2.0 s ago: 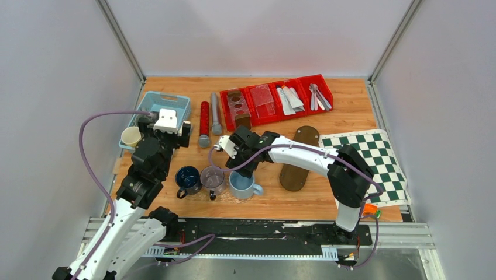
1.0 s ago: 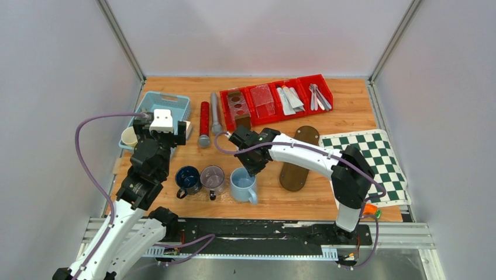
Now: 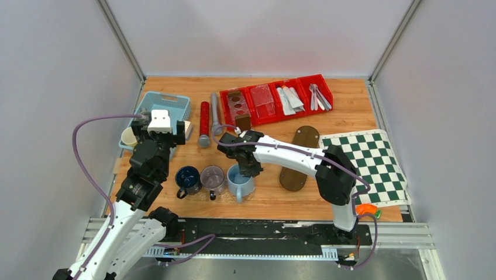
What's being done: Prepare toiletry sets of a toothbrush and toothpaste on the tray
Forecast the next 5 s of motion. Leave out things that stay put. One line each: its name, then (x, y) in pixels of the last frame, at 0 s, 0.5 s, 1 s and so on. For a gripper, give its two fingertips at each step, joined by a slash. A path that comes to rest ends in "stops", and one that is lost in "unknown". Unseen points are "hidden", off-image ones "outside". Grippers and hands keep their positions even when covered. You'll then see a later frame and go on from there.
robot's left gripper: (150, 120)/(177, 120) (150, 120)/(178, 121) (150, 120)/(178, 121) (151, 121)/(179, 121) (157, 121)/(183, 122) (161, 118)/(186, 117) (157, 118)/(179, 112) (196, 100)/(214, 95) (221, 102)/(235, 100) (230, 108)/(238, 106) (231, 107)/(236, 106)
robot's right gripper: (252, 175)/(253, 175) (248, 175)/(252, 175) (249, 175)/(250, 175) (247, 176)/(252, 175) (254, 147)/(272, 148) (275, 134)/(298, 137) (289, 133)/(313, 134) (292, 136)/(316, 136) (295, 138)/(319, 138) (297, 138)/(322, 139) (298, 137)/(323, 138)

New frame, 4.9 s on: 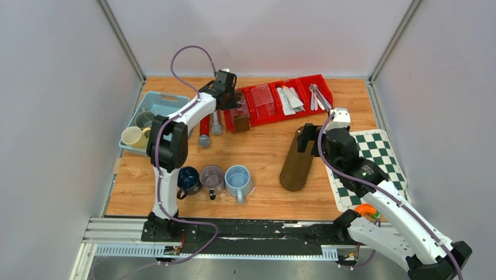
robot's left gripper: (231, 107)/(236, 106) (232, 106)/(237, 105) (237, 97)/(237, 97) (235, 100)/(239, 100) (240, 103)/(247, 103) (241, 107)/(252, 105) (240, 107)/(251, 106) (237, 108)/(249, 107) (234, 103)/(242, 104) (234, 106)/(241, 108) (234, 107)/(238, 112)

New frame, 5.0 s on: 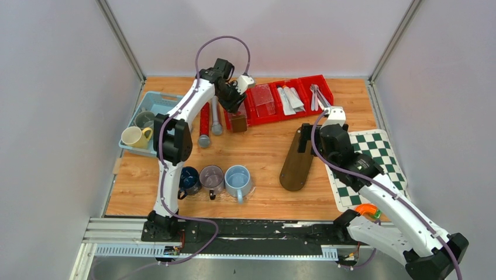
clear toothbrush holder with brown wooden ends: (236, 111) (236, 111) (237, 110) (237, 108) (237, 103) (234, 114) (231, 133) (224, 147) (219, 154) (217, 158) (218, 158)
robot's left gripper: (234, 108)/(238, 114) (236, 108)/(238, 114) (240, 110)/(241, 113) (240, 108)/(241, 111) (241, 95)/(243, 97) (233, 111)/(236, 112) (227, 135)/(230, 136) (224, 146)/(228, 147) (221, 154)/(224, 154) (221, 156)/(224, 157) (219, 146)/(235, 149)

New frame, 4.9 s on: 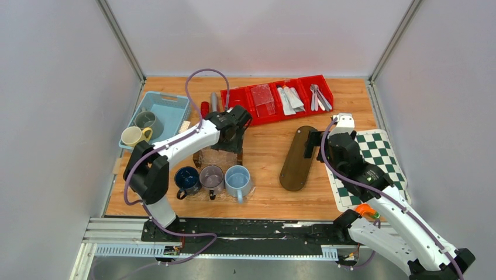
yellow mug: (135, 137) (135, 137) (135, 137) (135, 137) (135, 137) (136, 137) (138, 137) (138, 137) (139, 137) (140, 135) (146, 129)
robot's left gripper: (219, 149)/(235, 152) (219, 133)/(233, 133) (216, 143)/(226, 143) (212, 148)/(223, 148) (205, 131)/(224, 132) (157, 106)/(179, 101) (118, 120)/(136, 109) (118, 135)/(131, 126) (120, 140)/(129, 133) (127, 140)/(130, 138) (135, 135)/(135, 135)
robot's right gripper: (306, 143)/(331, 144) (305, 143)/(331, 144) (304, 144)/(329, 145) (303, 144)/(328, 145) (303, 144)/(329, 145) (303, 143)/(328, 144) (301, 142)/(326, 142) (296, 142)/(320, 141) (291, 139)/(316, 138) stops

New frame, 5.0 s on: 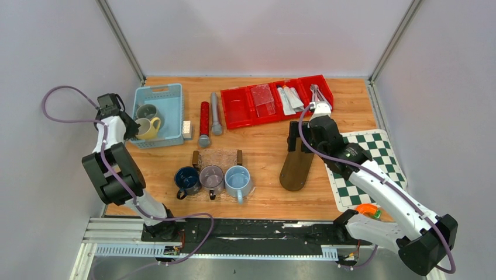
yellow mug: (146, 128) (157, 112) (208, 103) (262, 118) (290, 133) (298, 143) stops
robot's left gripper: (135, 134)/(135, 134) (145, 116)/(145, 116) (195, 103)/(195, 103) (250, 115)/(250, 115) (281, 128)/(281, 128) (289, 138)/(289, 138) (288, 135)/(302, 138) (269, 114)/(291, 118) (196, 101)/(222, 105) (166, 116)/(193, 120) (165, 118)/(192, 121)
robot's right gripper: (288, 140)/(312, 138) (288, 137)/(312, 136) (296, 134)/(321, 134) (306, 134)/(331, 135) (309, 135)/(334, 137) (310, 136)/(335, 138) (311, 137)/(337, 139) (305, 137)/(331, 139) (302, 133)/(325, 134) (304, 136)/(318, 135) (307, 138)/(311, 137)

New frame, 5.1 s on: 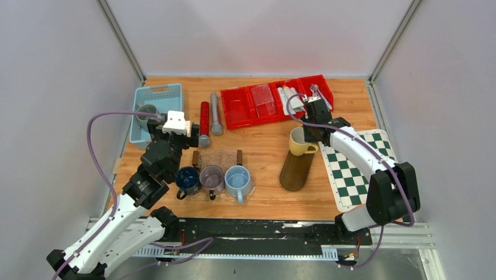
yellow mug: (301, 142) (311, 138) (313, 132) (311, 132) (311, 130) stops
robot's right gripper: (308, 137)/(310, 137) (318, 132)/(320, 132) (319, 126)/(320, 126) (318, 124)/(320, 124) (319, 124)/(320, 123) (318, 124)/(320, 124) (316, 121)/(320, 120) (309, 97)/(325, 95) (284, 82)/(297, 85) (271, 87)/(280, 93) (264, 90)/(271, 95)

